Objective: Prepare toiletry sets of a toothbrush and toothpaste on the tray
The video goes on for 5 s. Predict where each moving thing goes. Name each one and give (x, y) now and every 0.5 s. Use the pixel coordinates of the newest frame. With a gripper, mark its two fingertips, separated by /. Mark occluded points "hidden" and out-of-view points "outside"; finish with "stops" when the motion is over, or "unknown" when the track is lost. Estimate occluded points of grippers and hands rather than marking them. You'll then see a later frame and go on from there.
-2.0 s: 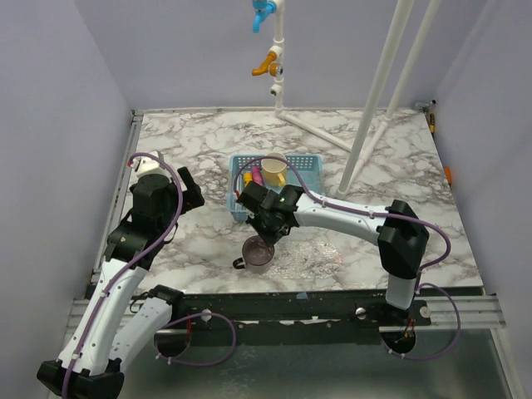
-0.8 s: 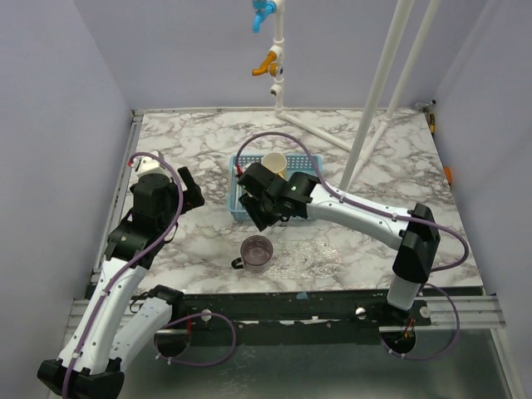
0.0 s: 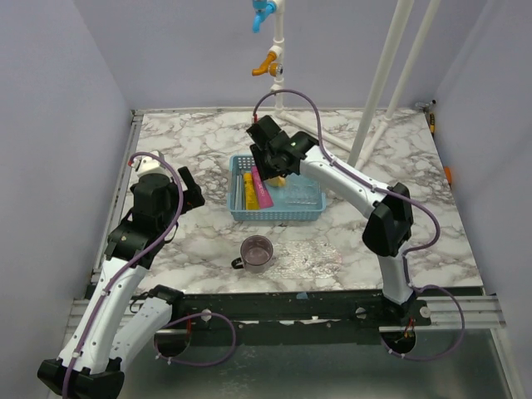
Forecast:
yellow mug: (274, 169) (274, 169) (274, 169) (275, 169) (278, 163) (286, 167) (310, 197) (333, 235) (333, 243) (333, 247) (333, 251)
robot's right gripper: (263, 176)/(275, 172) (257, 166)/(268, 163) (258, 172)/(264, 170) (262, 171)/(262, 171) (265, 163)/(266, 163) (268, 161)/(269, 161) (294, 196)/(295, 195) (319, 233)/(320, 233) (315, 239)/(316, 238) (316, 245)/(317, 245) (319, 248)/(320, 248)

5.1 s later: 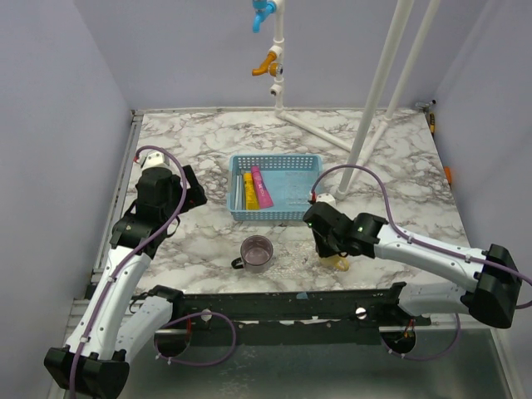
robot's right gripper: (319, 248)/(320, 248) (320, 250)/(321, 250) (319, 251)/(323, 250) (312, 244)/(322, 241) (300, 218)/(314, 215) (299, 193)/(307, 192) (298, 186)/(307, 186) (298, 185)/(307, 185) (297, 186)/(306, 187) (298, 189)/(307, 190) (299, 190)/(308, 191)

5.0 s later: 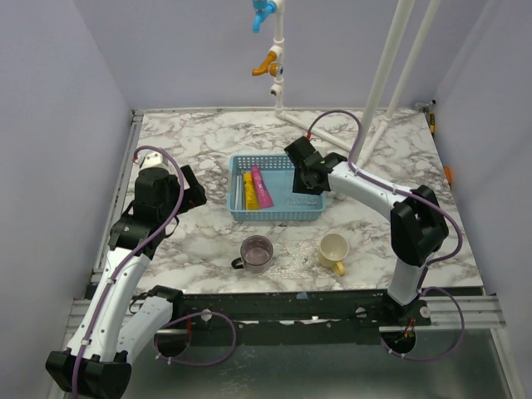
clear plastic holder: (303, 189) (303, 189) (301, 182) (299, 173) (290, 185) (286, 212) (287, 236) (289, 249) (291, 254) stops
robot's right gripper: (299, 190)/(308, 191) (299, 191)/(305, 191) (300, 185)/(300, 185) (299, 176)/(299, 176) (292, 183)/(292, 183) (288, 210)/(288, 210) (292, 235)/(292, 235) (296, 247)/(296, 247) (297, 255)/(297, 255) stops

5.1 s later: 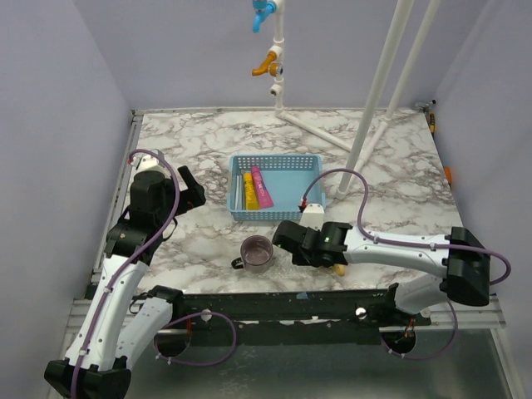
robot's left gripper: (173, 197)/(201, 187) (173, 197)/(201, 187) (173, 197)/(201, 187) (173, 197)/(201, 187) (173, 197)/(201, 187) (174, 197)/(202, 188) (178, 197)/(206, 188) (184, 195)/(211, 187) stops
robot's right gripper: (298, 256)/(298, 256) (297, 257)/(297, 257) (298, 258)/(298, 258) (297, 258)/(302, 258) (292, 249)/(301, 249) (277, 216)/(289, 216) (276, 192)/(291, 190) (266, 188)/(281, 186) (262, 190)/(277, 188) (257, 191)/(271, 189) (260, 191)/(266, 190)

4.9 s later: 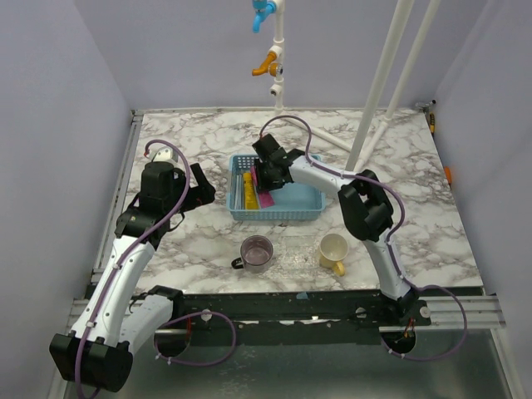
pink toothpaste tube: (262, 187) (266, 184) (271, 172) (278, 179) (278, 204) (274, 228) (269, 244) (270, 246) (272, 247) (270, 234) (269, 221)
robot's left gripper: (186, 196)/(213, 188) (186, 196)/(213, 188) (188, 196)/(215, 189) (206, 194)/(230, 189) (236, 206)/(250, 203) (247, 226)/(255, 225) (251, 236)/(256, 234) (254, 238)/(256, 238) (255, 239)/(257, 238) (255, 230)/(257, 230) (251, 221)/(252, 221)
robot's right gripper: (260, 191)/(267, 190) (265, 192)/(269, 191) (270, 173)/(274, 172) (277, 183)/(280, 181) (280, 208)/(281, 206) (275, 232)/(277, 229) (269, 247)/(271, 243) (270, 248)/(272, 244) (269, 250)/(274, 239) (272, 232)/(285, 217) (282, 197)/(300, 192)

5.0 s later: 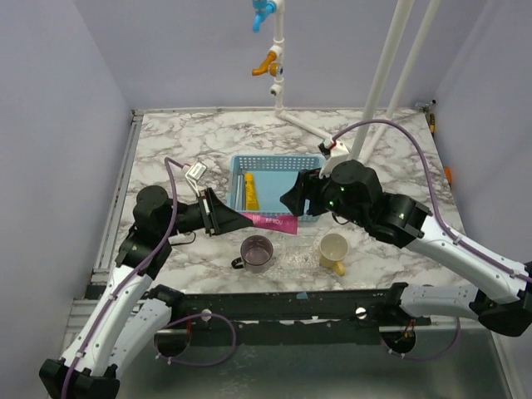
pink toothpaste tube: (269, 221) (264, 211) (259, 201) (256, 198) (254, 197) (259, 199) (275, 202) (293, 220) (300, 230) (300, 229) hidden
robot's left gripper: (251, 221)/(252, 221) (244, 214)/(245, 213) (240, 208)/(239, 207) (238, 206)/(236, 205) (238, 206)/(236, 205) (241, 210)/(239, 207) (237, 210)/(240, 209) (221, 205)/(237, 207) (211, 209)/(232, 211) (209, 214)/(231, 215) (209, 217)/(231, 219)
robot's right gripper: (282, 197)/(300, 192) (286, 196)/(297, 196) (279, 197)/(282, 197) (271, 192)/(271, 192) (268, 192)/(268, 192) (273, 193)/(273, 193) (289, 192)/(289, 192) (302, 213)/(302, 213) (297, 228)/(297, 228) stops

